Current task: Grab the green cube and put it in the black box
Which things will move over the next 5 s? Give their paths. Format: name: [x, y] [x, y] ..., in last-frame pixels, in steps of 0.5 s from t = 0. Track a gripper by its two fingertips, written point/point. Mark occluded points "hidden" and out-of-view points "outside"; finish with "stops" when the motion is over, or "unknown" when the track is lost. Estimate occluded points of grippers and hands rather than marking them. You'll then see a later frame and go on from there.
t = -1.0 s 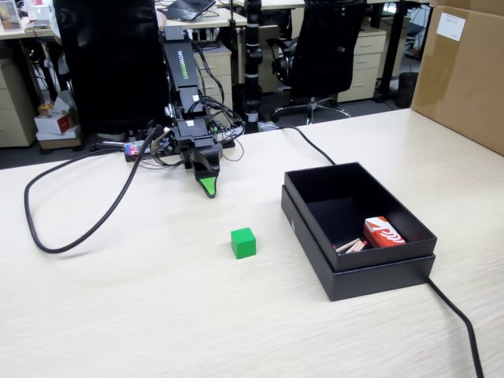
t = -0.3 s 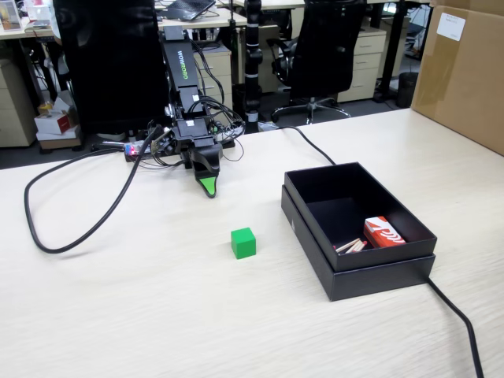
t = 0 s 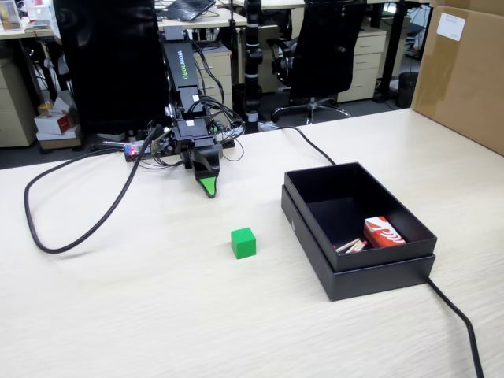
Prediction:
green cube: [243, 243] [243, 243] [243, 243] [243, 243] [243, 243] [243, 243] [243, 243] [262, 223] [293, 190] [324, 156] [328, 188]
black gripper with green fingertip: [212, 197]/[216, 175] [212, 197]/[216, 175] [212, 197]/[216, 175] [208, 198]/[212, 175] [221, 181]/[227, 173] [234, 203]/[241, 208] [240, 235]/[248, 247] [259, 225]/[269, 236] [288, 194]/[303, 201] [317, 164]/[337, 165] [322, 194]/[338, 199]

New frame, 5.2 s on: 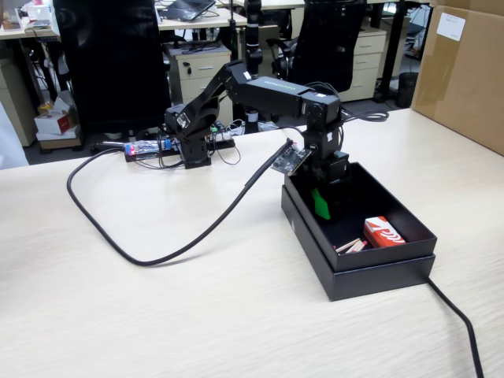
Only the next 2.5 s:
black gripper with green fingertip: [321, 213]/[335, 220] [312, 202]/[332, 208] [279, 155]/[296, 146] [223, 163]/[230, 149] [218, 180]/[223, 162] [213, 197]/[217, 175]

